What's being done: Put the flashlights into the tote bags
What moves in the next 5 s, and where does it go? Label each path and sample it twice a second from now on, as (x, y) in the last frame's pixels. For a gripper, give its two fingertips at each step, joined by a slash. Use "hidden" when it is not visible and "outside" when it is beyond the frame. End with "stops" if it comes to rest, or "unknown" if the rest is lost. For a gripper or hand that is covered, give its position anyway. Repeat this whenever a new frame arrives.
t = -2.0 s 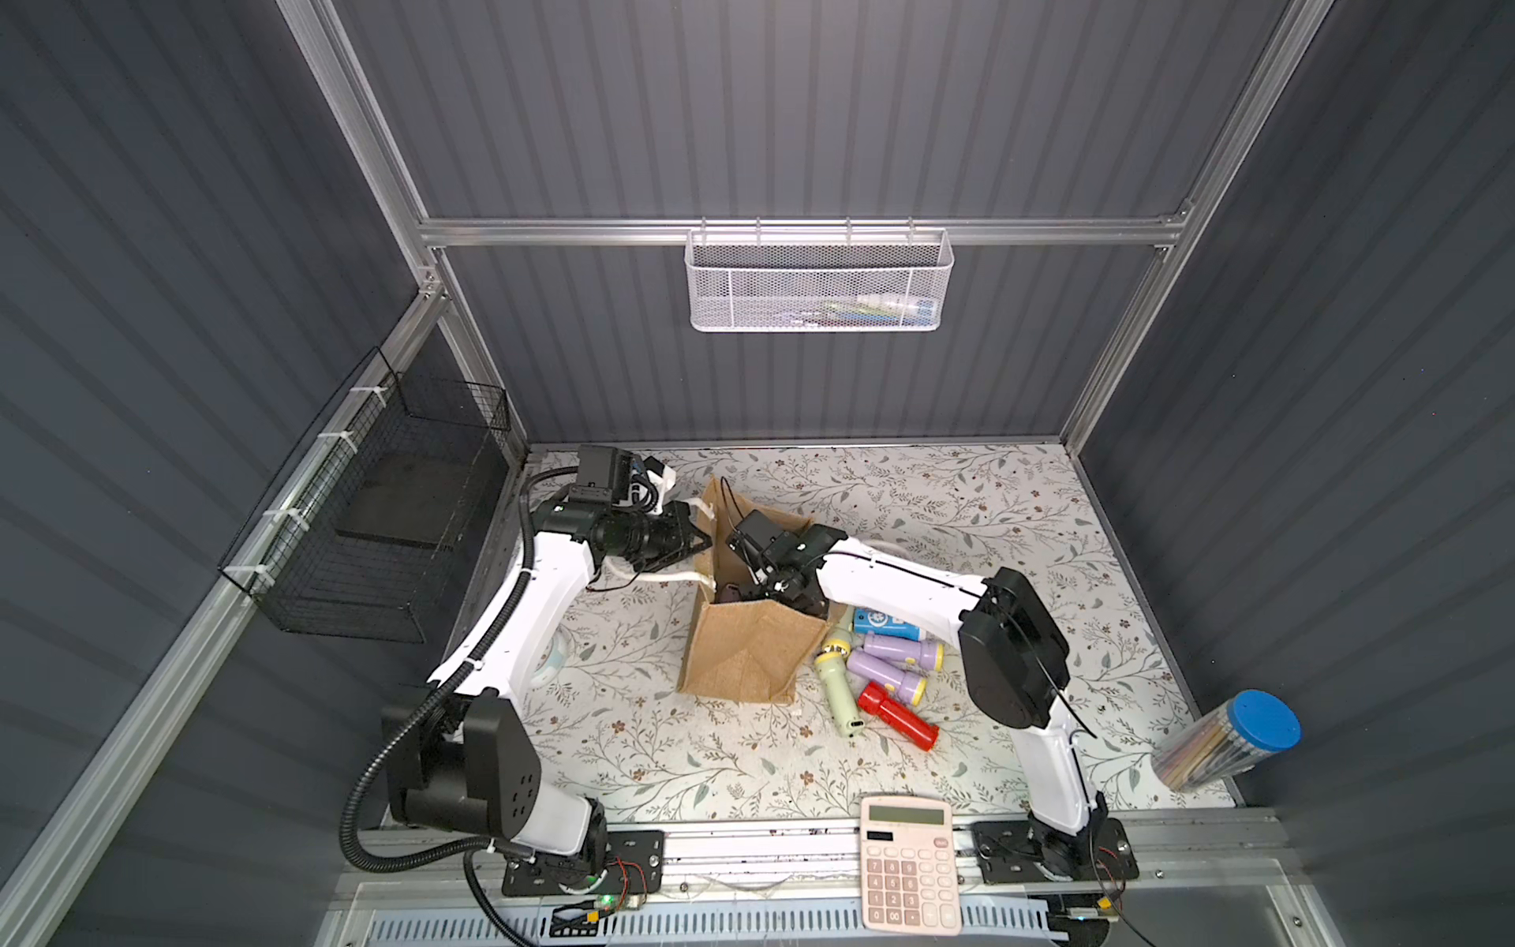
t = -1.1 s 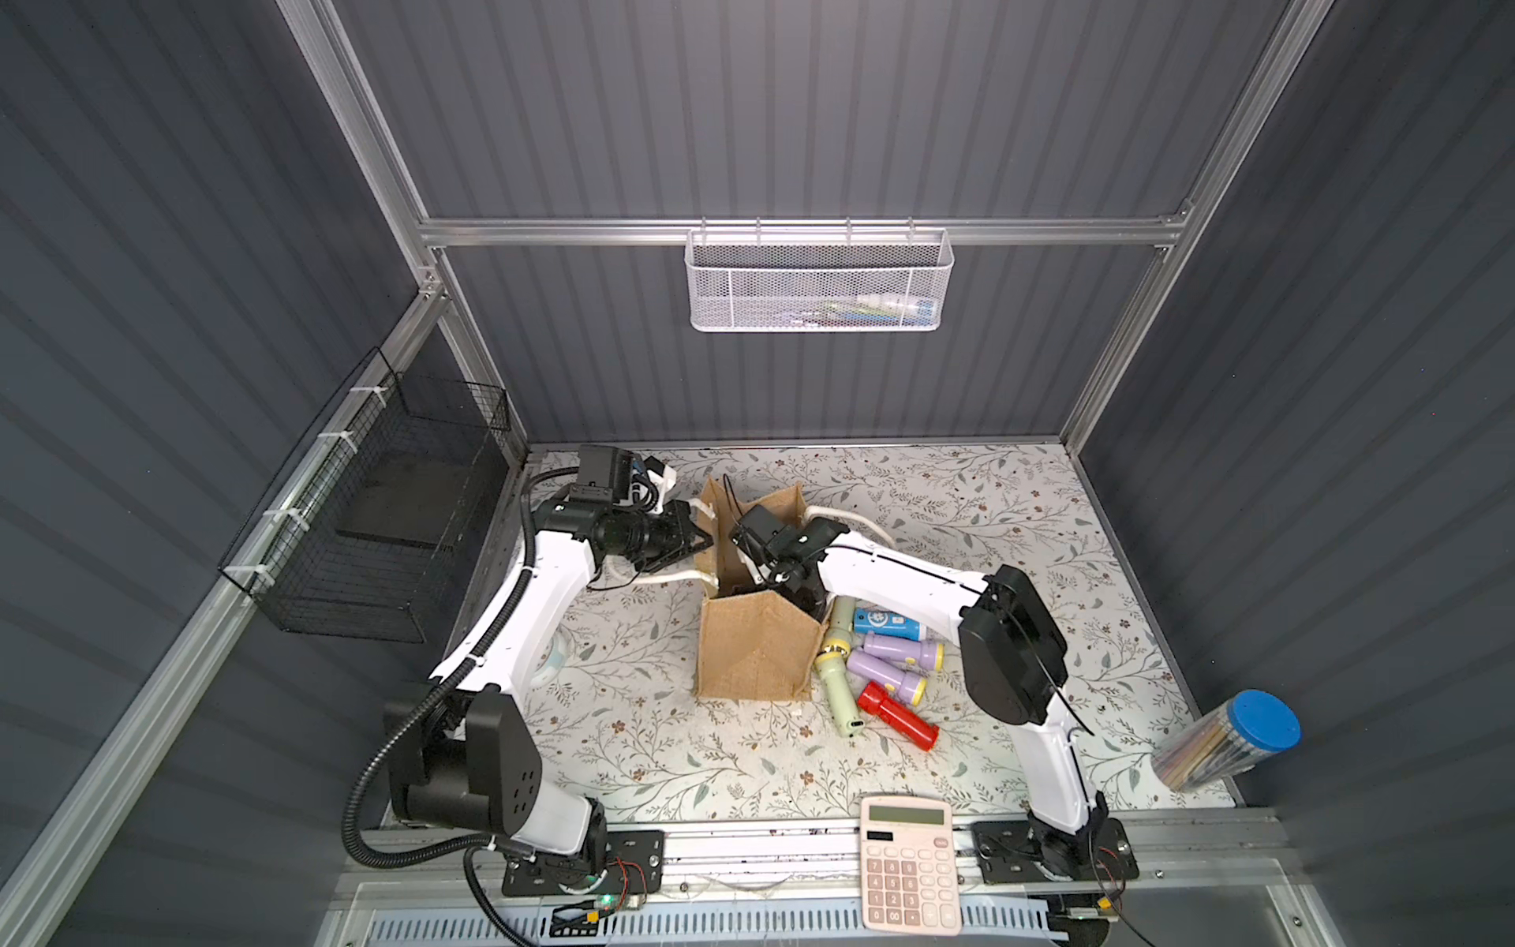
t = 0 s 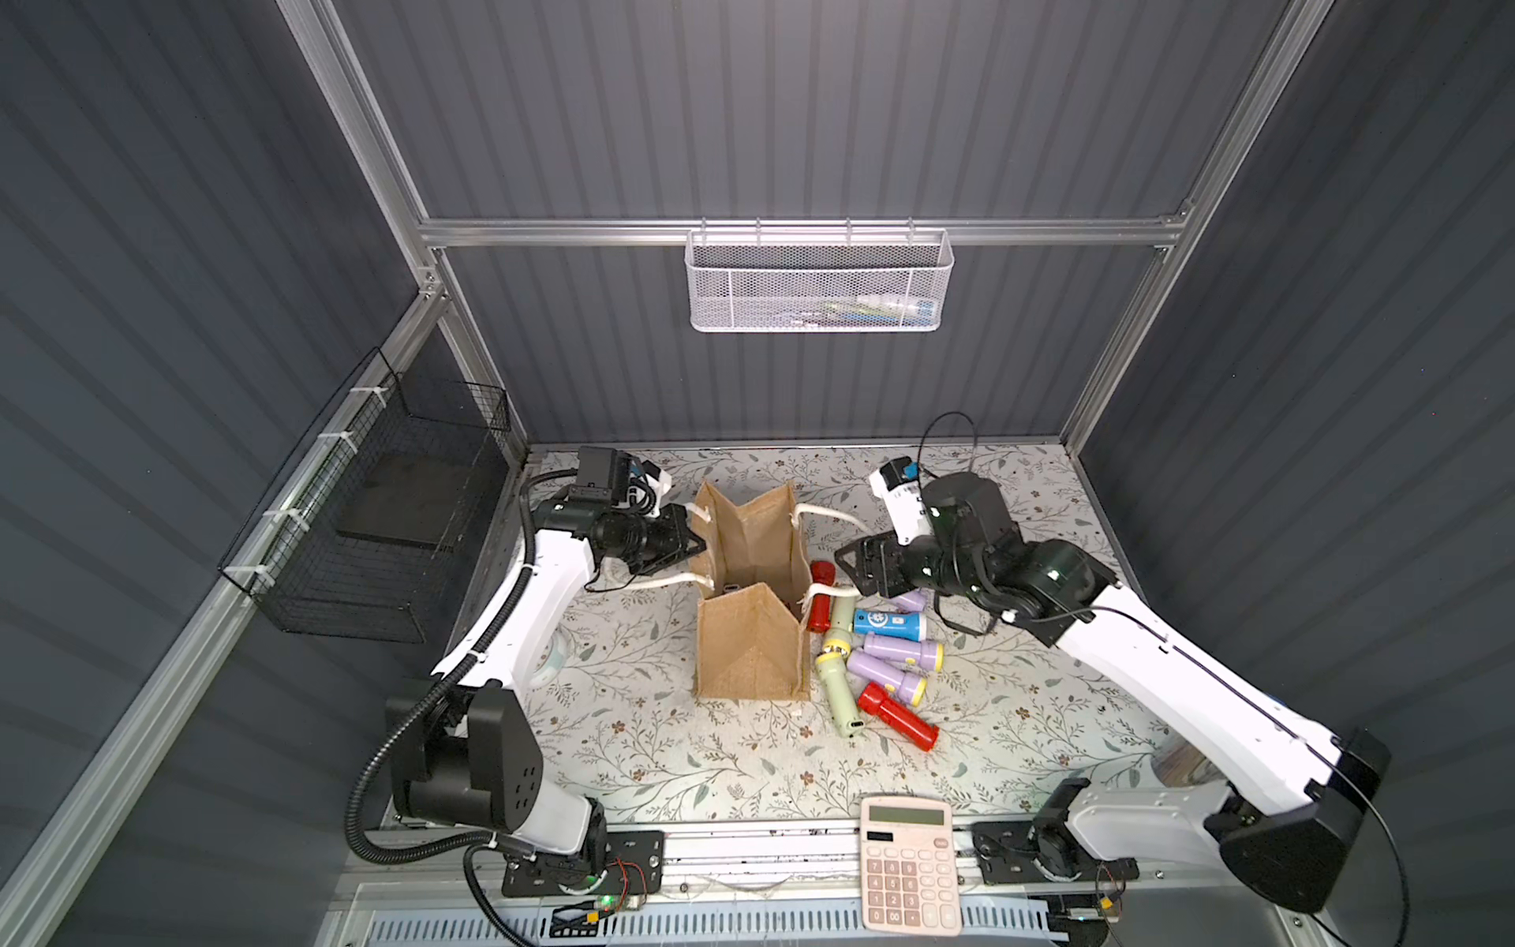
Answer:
red flashlight: (897, 715) (897, 715) (897, 715) (896, 715) (892, 718) (890, 720) (889, 721) (891, 724) (898, 717) (899, 692) (932, 605)
right gripper: (836, 554)/(847, 582) (904, 642)/(911, 670) (912, 691)/(916, 721) (900, 715)/(900, 743) (901, 718)/(889, 743) (900, 720)/(885, 743) (900, 722)/(885, 742) (902, 726)/(887, 744) (907, 722)/(891, 737) (907, 702)/(892, 717) (931, 623)/(919, 637)

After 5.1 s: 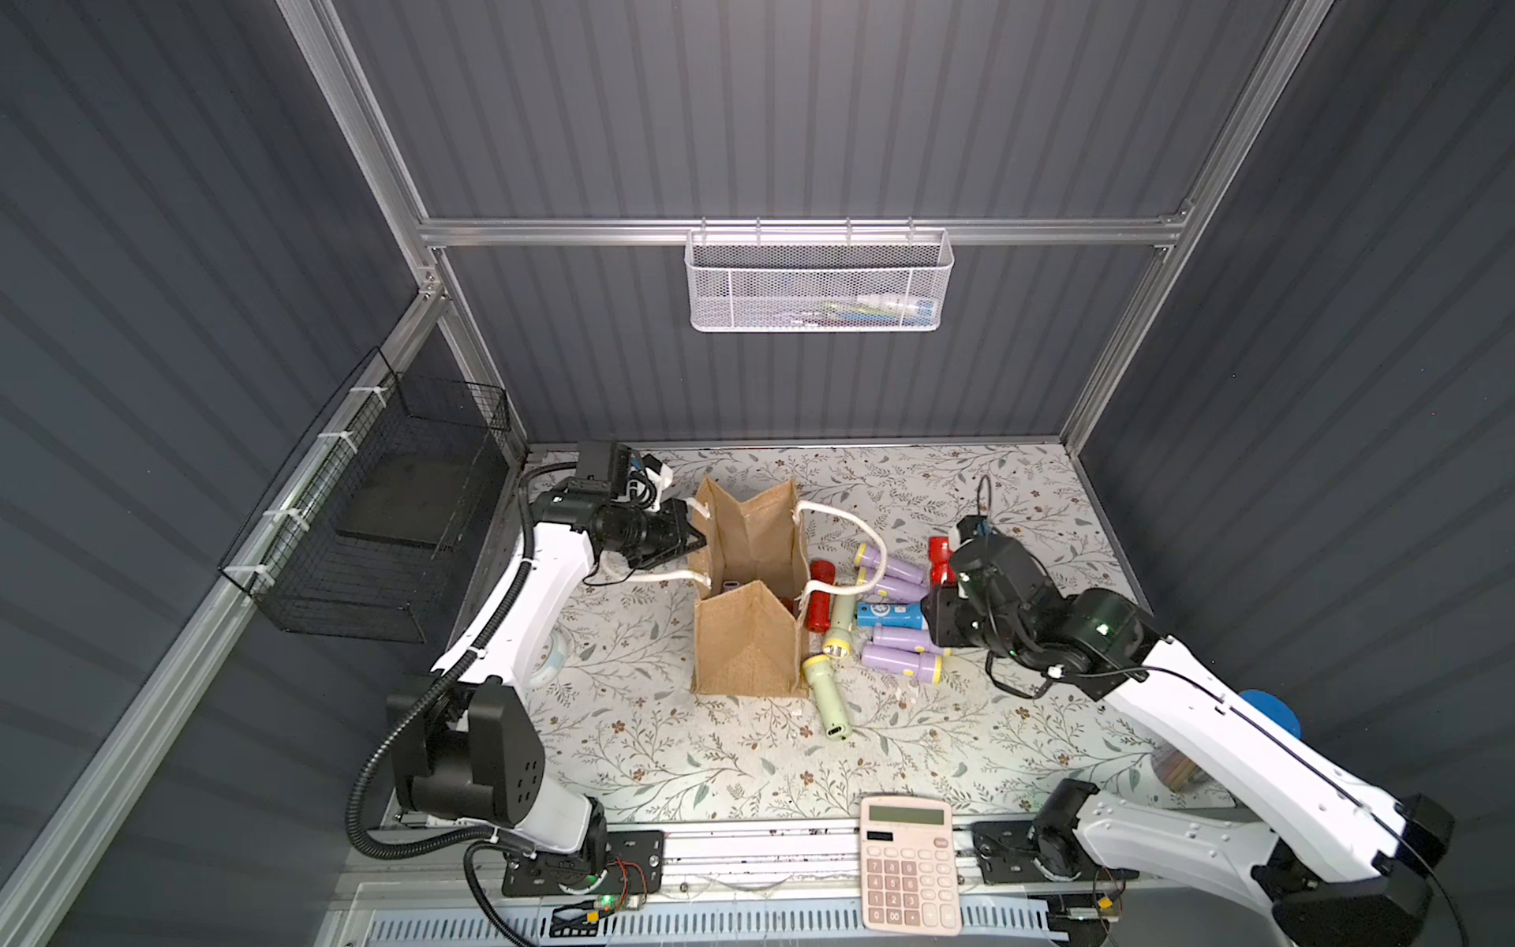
red flashlight: (940, 585) (859, 483) (734, 481) (710, 542) (720, 578) (727, 596) stops
right gripper: (937, 604)/(926, 618) (845, 500)/(843, 518) (722, 497)/(722, 516) (705, 552)/(708, 571) (717, 584)/(721, 603) (726, 599)/(732, 618) (728, 597)/(740, 619) (735, 583)/(751, 608) (748, 563)/(765, 592) (804, 608)/(821, 638) (838, 655)/(856, 684)

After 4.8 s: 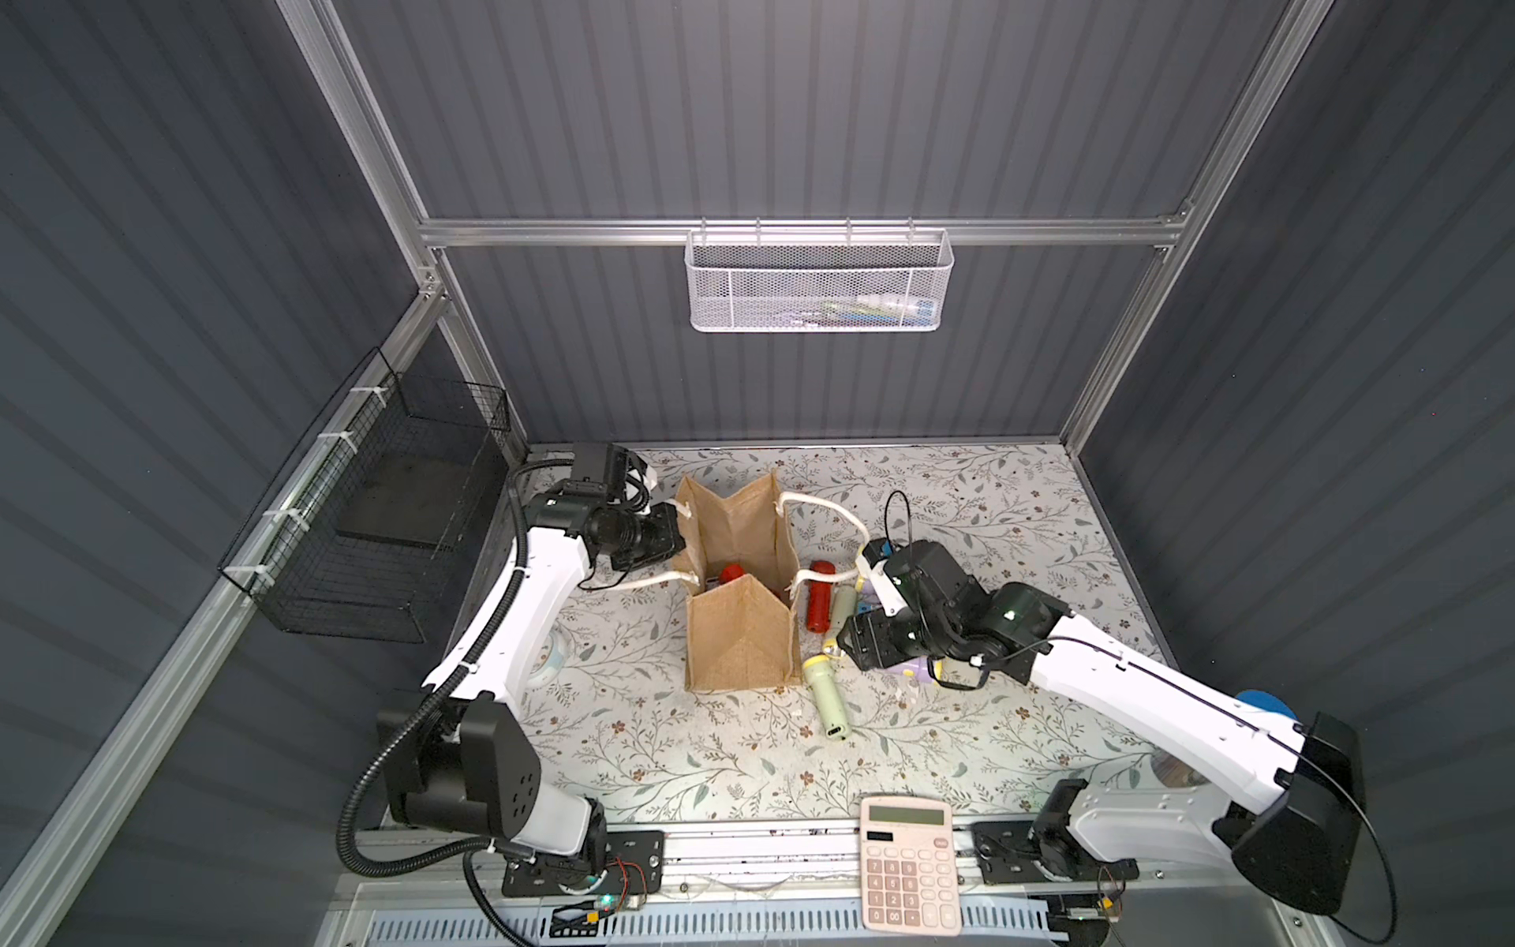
pale green flashlight: (826, 696) (826, 696) (826, 696) (826, 696) (828, 695) (836, 691) (864, 665) (900, 585) (817, 495) (708, 502) (717, 545)
right gripper: (838, 634)/(855, 665) (833, 675)/(852, 702) (819, 700)/(840, 723) (816, 707)/(839, 725) (821, 708)/(841, 721) (829, 710)/(845, 717) (857, 682)/(874, 691) (888, 604)/(902, 620) (798, 518)/(810, 535) (701, 518)/(710, 537) (708, 561)/(720, 575)

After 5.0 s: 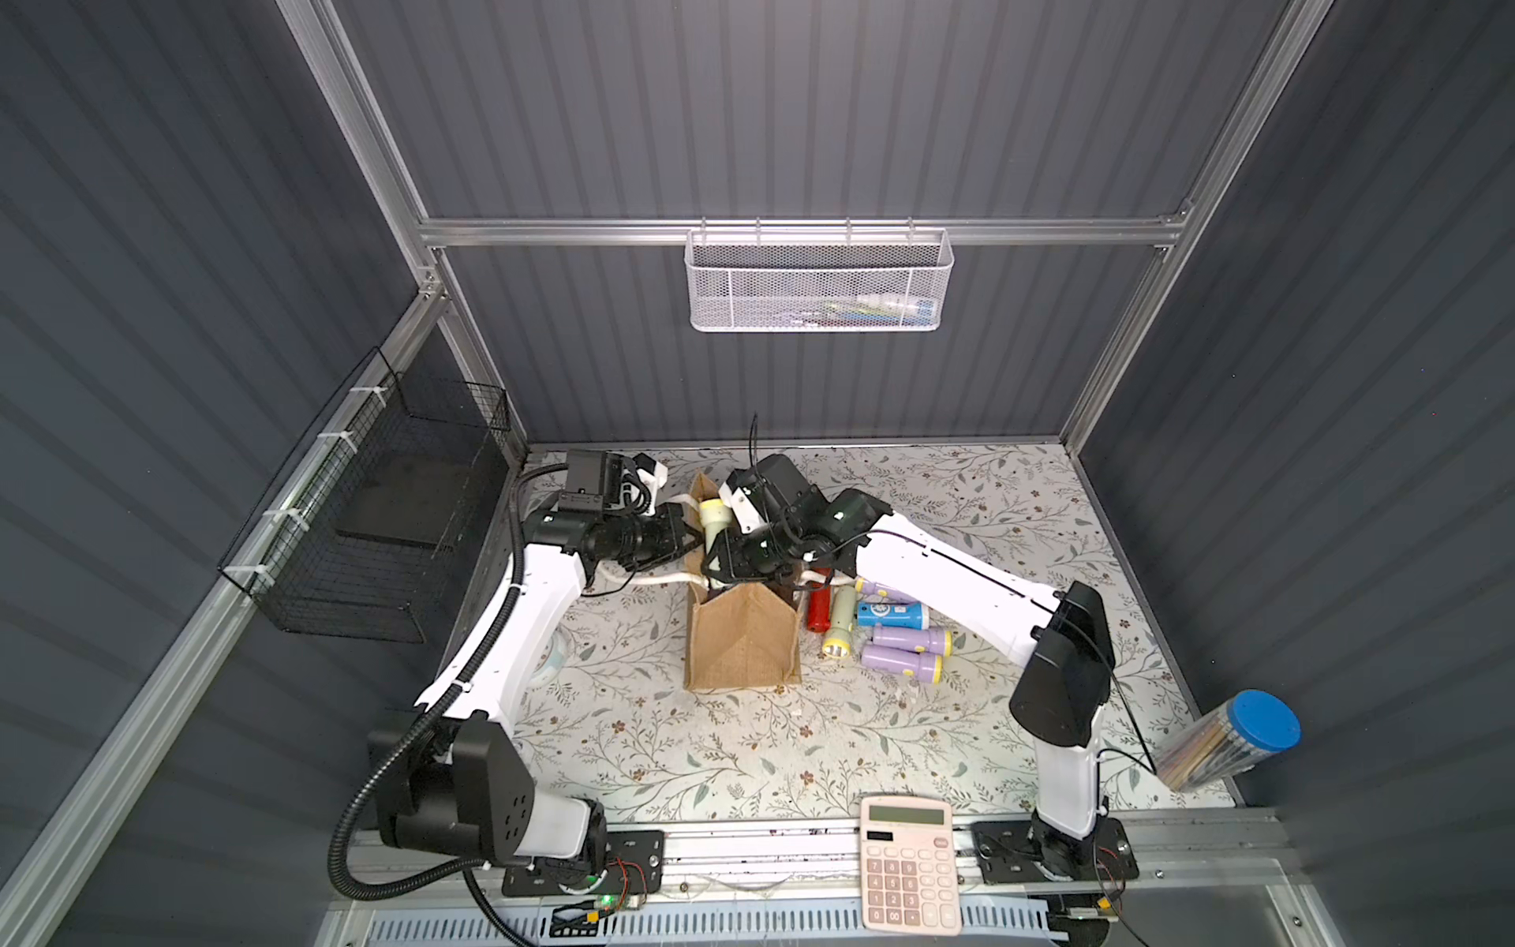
pale green flashlight: (717, 545) hidden hidden hidden hidden hidden hidden (741, 599) stops
right gripper: (708, 561)/(720, 575) (716, 576)/(728, 591) (725, 592)/(737, 607) (731, 604)/(743, 620) (727, 592)/(743, 616) (715, 571)/(731, 594) (799, 556)/(812, 581) (871, 555)/(882, 581) (867, 588)/(883, 609) (838, 589)/(858, 605) (833, 588)/(857, 604)

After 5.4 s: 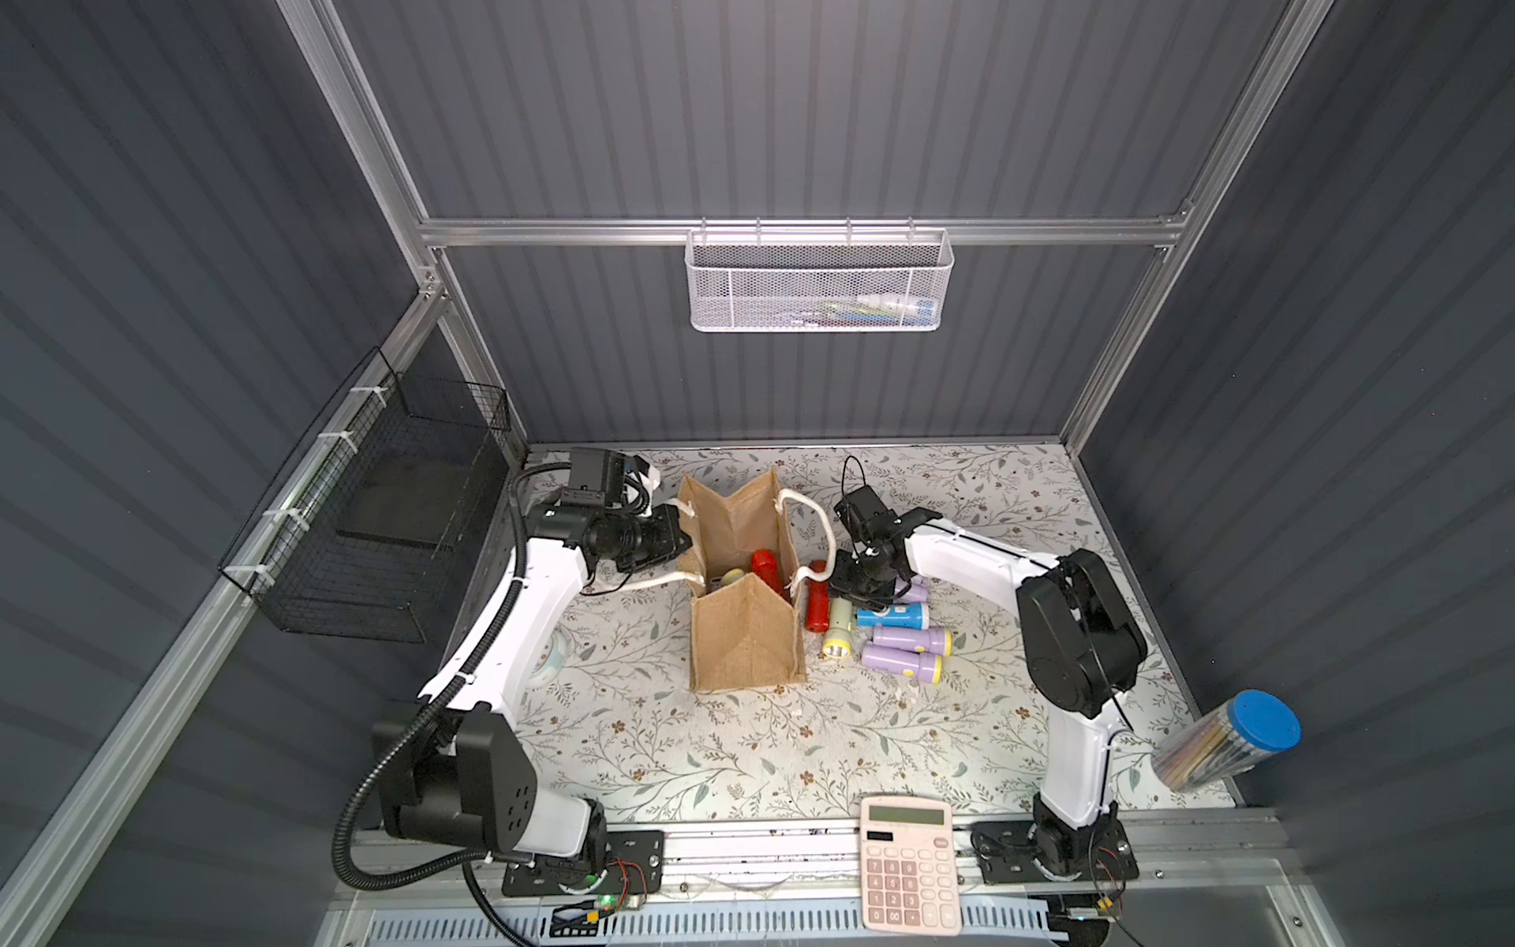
pale green flashlight: (840, 623) (843, 623) (847, 623) (852, 616) (896, 618) (854, 578) (799, 532) (749, 507) (727, 554) hidden hidden
right gripper: (833, 590)/(857, 604) (836, 597)/(857, 606) (838, 597)/(859, 604) (843, 587)/(862, 594) (884, 585)/(903, 596) (841, 547)/(859, 560) (784, 504)/(801, 519) (732, 481)/(749, 498) (707, 539)/(726, 555) (716, 577)/(734, 591) (720, 580)/(742, 596)

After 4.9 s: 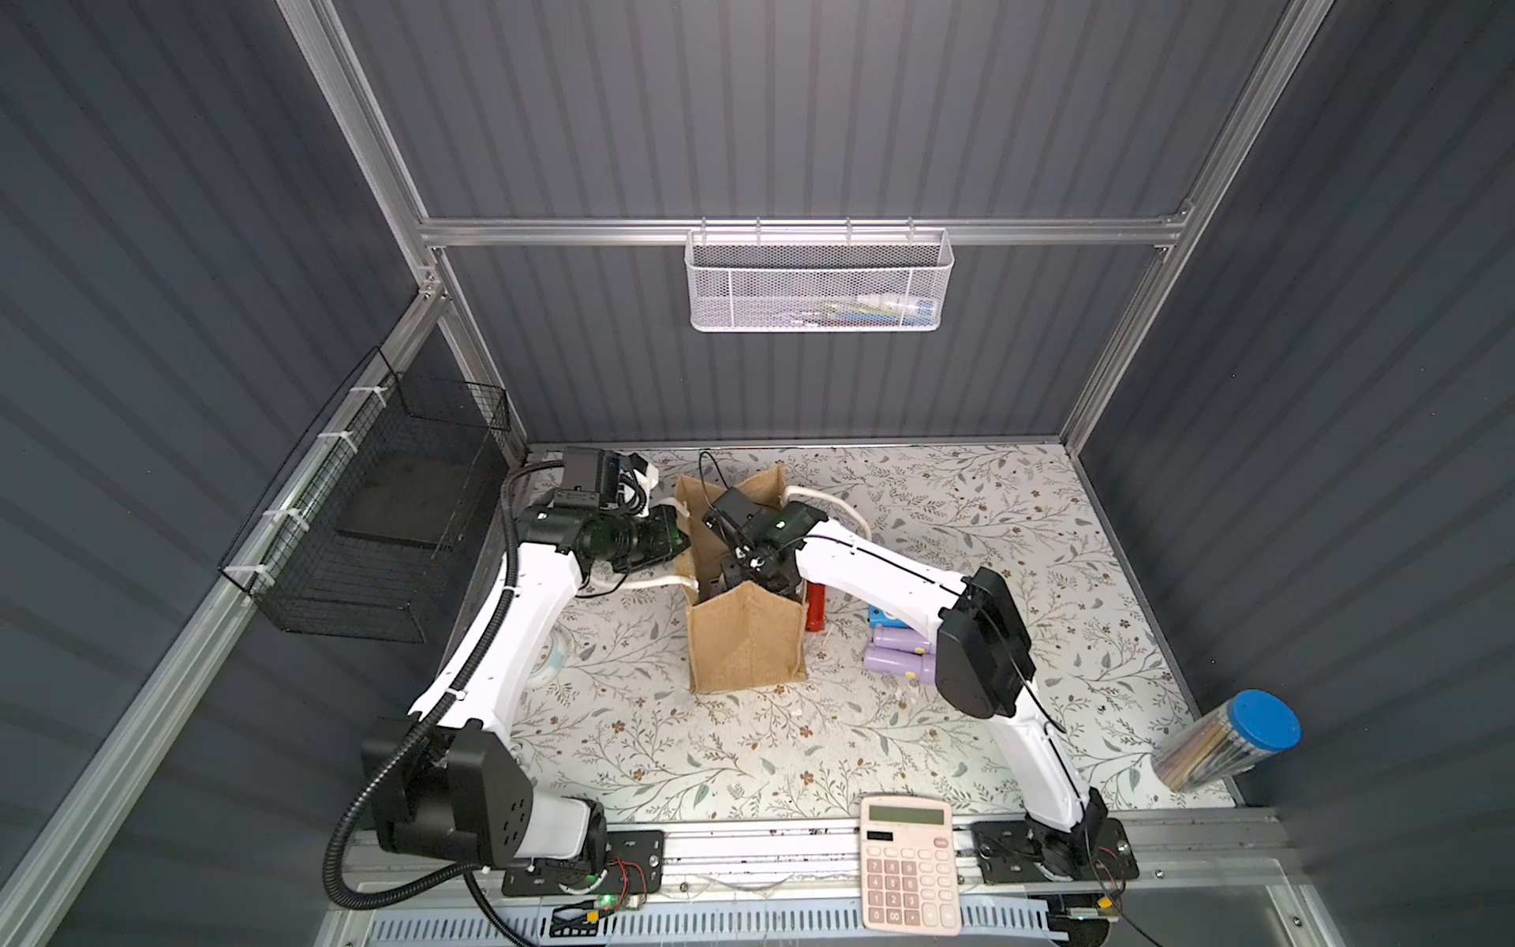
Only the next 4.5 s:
right gripper: (722, 585)/(746, 599) (711, 559)/(727, 582) (746, 526)/(760, 552) (826, 528)/(838, 554) (873, 563)/(886, 588) (860, 589)/(875, 609) (820, 587)/(839, 605) (802, 591)/(826, 603) (799, 602)/(827, 608) (804, 605)/(828, 608)

